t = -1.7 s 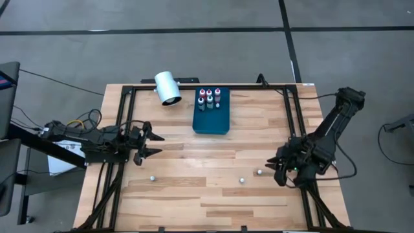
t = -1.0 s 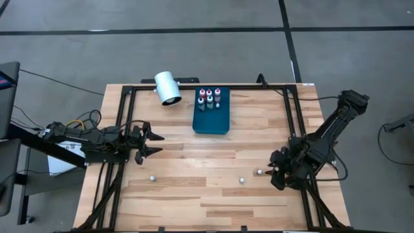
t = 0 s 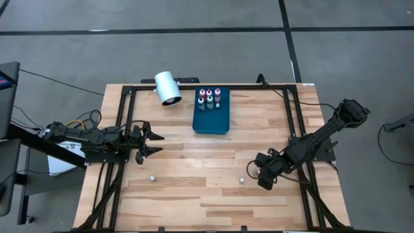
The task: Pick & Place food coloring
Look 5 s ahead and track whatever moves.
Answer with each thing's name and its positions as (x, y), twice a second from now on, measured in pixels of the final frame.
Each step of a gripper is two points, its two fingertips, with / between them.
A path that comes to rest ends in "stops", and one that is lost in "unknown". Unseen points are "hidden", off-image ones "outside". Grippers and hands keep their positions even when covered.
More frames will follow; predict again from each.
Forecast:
robot's right gripper: (259, 175)/(261, 168) (257, 177)/(259, 170) (256, 174)/(258, 168) (258, 174)/(259, 171) (256, 173)/(257, 170) (241, 156)/(242, 153) (228, 120)/(229, 118) (220, 112)/(221, 110) (216, 111)/(217, 109) (215, 116)/(216, 114) (216, 113)/(217, 111)

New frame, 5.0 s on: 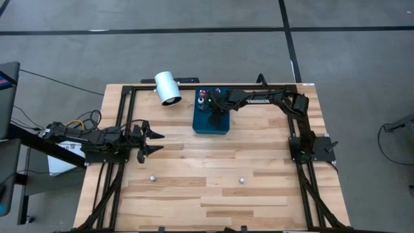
robot's left gripper: (165, 137)/(164, 147) (165, 137)/(164, 147) (165, 137)/(164, 147) (165, 137)/(164, 146) (165, 138)/(164, 147) (165, 141)/(163, 151) (165, 144)/(162, 154) stops
robot's right gripper: (216, 113)/(217, 111) (216, 114)/(217, 111) (216, 114)/(217, 111) (216, 115)/(217, 110) (211, 110)/(212, 105) (212, 118)/(214, 113) (223, 141)/(225, 136) (241, 172)/(241, 166) (250, 183)/(250, 177) (247, 182)/(247, 176) (245, 181)/(245, 175)

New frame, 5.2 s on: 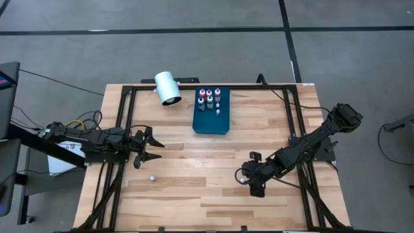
robot's right gripper: (245, 182)/(244, 173) (243, 184)/(243, 174) (242, 185)/(242, 175) (241, 183)/(241, 176) (240, 181)/(240, 178) (240, 181)/(240, 178) (234, 177)/(234, 174) (219, 148)/(219, 145) (214, 117)/(215, 114) stops

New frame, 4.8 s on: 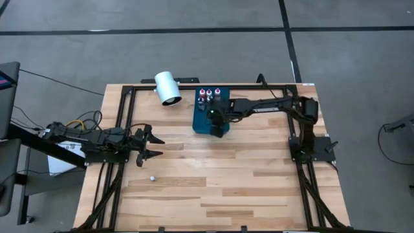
robot's left gripper: (165, 144)/(163, 153) (165, 144)/(163, 153) (165, 144)/(163, 153) (165, 143)/(163, 153) (165, 143)/(163, 153) (165, 144)/(163, 153) (164, 144)/(162, 152) (162, 142)/(159, 151) (169, 147)/(166, 156) (158, 165)/(158, 173) (150, 184)/(152, 193)
robot's right gripper: (214, 121)/(215, 118) (217, 120)/(218, 118) (216, 120)/(217, 117) (215, 121)/(216, 117) (215, 119)/(216, 115) (214, 114)/(215, 110) (223, 132)/(224, 128) (236, 146)/(237, 141) (253, 140)/(254, 136) (265, 136)/(265, 132) (263, 138)/(263, 135)

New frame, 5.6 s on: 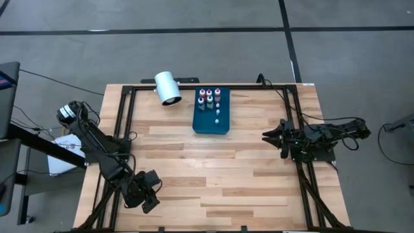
robot's left gripper: (156, 194)/(159, 202) (149, 184)/(156, 190) (150, 176)/(158, 181) (149, 177)/(156, 182) (150, 177)/(154, 179) (151, 177)/(153, 178) (163, 163)/(165, 164) (189, 131)/(190, 132) (205, 117)/(206, 118) (206, 118)/(207, 120) (209, 122)/(210, 123)

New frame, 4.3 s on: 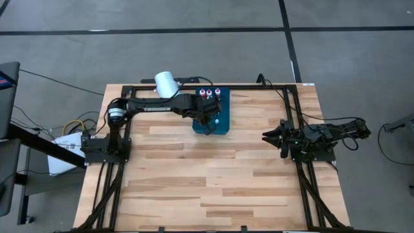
robot's left gripper: (206, 117)/(207, 118) (208, 122)/(209, 124) (209, 120)/(210, 122) (209, 119)/(210, 121) (209, 120)/(211, 122) (209, 119)/(211, 123) (208, 114)/(211, 118) (204, 104)/(208, 109) (207, 114)/(210, 119) (181, 122)/(183, 127) (166, 121)/(167, 125)

